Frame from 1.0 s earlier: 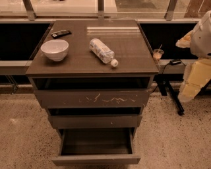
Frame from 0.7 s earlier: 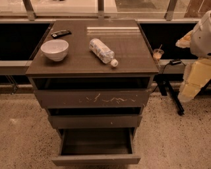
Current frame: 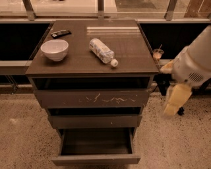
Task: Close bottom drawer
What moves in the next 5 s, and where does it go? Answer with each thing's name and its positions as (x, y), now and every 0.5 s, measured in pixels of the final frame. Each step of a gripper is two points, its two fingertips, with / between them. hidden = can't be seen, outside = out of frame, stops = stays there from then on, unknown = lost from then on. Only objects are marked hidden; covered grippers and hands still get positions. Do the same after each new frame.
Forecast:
robot gripper with yellow fingers: (161, 70)/(166, 117) (149, 97)/(153, 142) (149, 104)/(151, 149) (143, 117)/(144, 158) (137, 130)/(136, 168) (132, 133)/(130, 168) (127, 131)/(121, 166) (114, 141)/(116, 168) (106, 154)/(108, 168) (106, 163)/(107, 168) (106, 165)/(107, 168)

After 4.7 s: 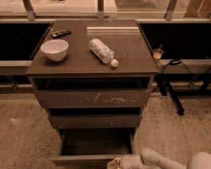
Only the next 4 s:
grey wooden drawer: (96, 147) (96, 147) (96, 147) (96, 145) (96, 141) (97, 136) (97, 134) (97, 133) (97, 132)
robot gripper with yellow fingers: (107, 166)/(107, 168) (106, 165)/(107, 168) (107, 162)/(108, 165) (109, 158)/(107, 168) (112, 152)/(107, 168) (114, 147)/(108, 168) (109, 143)/(107, 165) (105, 141)/(106, 161) (106, 138)/(107, 162)

